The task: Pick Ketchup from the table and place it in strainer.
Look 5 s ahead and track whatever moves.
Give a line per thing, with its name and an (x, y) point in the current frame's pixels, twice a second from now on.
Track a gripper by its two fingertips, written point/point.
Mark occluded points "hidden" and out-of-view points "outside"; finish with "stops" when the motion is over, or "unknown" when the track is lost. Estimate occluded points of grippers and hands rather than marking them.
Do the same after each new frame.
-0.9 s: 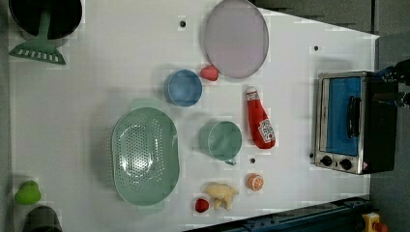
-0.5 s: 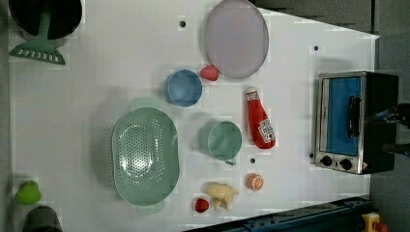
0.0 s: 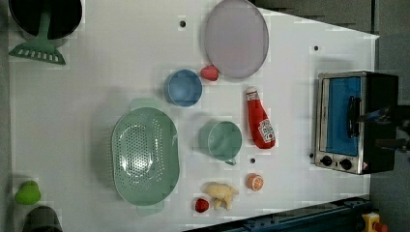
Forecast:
red ketchup bottle: (260, 120) (260, 120) (260, 120) (260, 120) (261, 120) (264, 118) (262, 119) (246, 126) (230, 133) (205, 144) (162, 156)
black robot gripper: (359, 119)/(375, 144) (318, 130)/(333, 141) (283, 138)/(296, 139) (262, 134)/(275, 135) (253, 131)/(265, 132) (255, 129)/(265, 130) (252, 129)/(261, 130) (235, 138)/(245, 139) (218, 148)/(228, 147) (190, 160)/(202, 158) (146, 171)/(157, 169)

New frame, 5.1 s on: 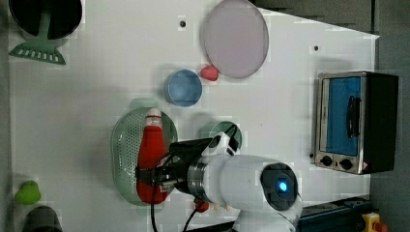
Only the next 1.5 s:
red ketchup bottle: (152, 159) (140, 161) (144, 160) (144, 160)
black robot gripper: (136, 173)/(147, 171) (157, 156)/(171, 155) (220, 88)/(234, 95) (330, 77)/(349, 103)

